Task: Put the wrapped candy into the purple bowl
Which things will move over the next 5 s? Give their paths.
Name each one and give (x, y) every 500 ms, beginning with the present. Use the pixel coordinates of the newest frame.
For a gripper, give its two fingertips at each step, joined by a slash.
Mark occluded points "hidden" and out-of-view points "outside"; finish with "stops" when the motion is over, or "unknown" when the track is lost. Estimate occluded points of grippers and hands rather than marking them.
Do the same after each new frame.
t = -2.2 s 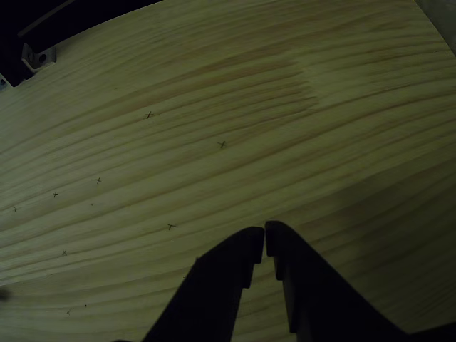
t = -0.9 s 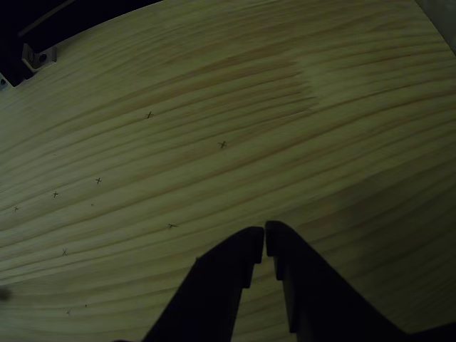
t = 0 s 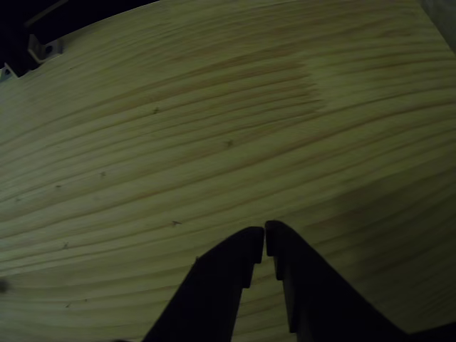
White Rabbit wrapped candy: hidden hidden hidden hidden hidden (101, 93) (196, 82) (219, 137) (224, 206) (232, 217) (241, 224)
black two-finger gripper: (259, 230)/(269, 224) (259, 230)/(269, 224) (259, 230)/(269, 224) (259, 230)/(269, 224) (259, 230)/(269, 224) (253, 229)/(269, 224) (225, 227)/(269, 224) (200, 226)/(269, 224) (190, 225)/(269, 224) (198, 225)/(269, 224) (211, 226)/(269, 224)

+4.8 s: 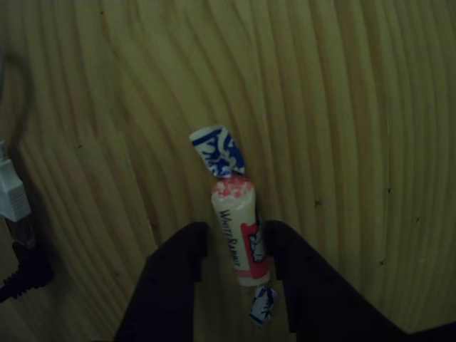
White Rabbit wrapped candy: (239, 224) (244, 225) (245, 226) (245, 226) (245, 225) (246, 226) (233, 221) (163, 231) (51, 301) hidden hidden
black two-finger gripper: (203, 225)/(269, 224) (223, 227)/(269, 224) (223, 227)/(269, 224) (223, 227)/(269, 224) (223, 227)/(269, 224) (223, 227)/(269, 224) (222, 227)/(269, 224) (253, 230)/(269, 224) (259, 230)/(269, 224) stops

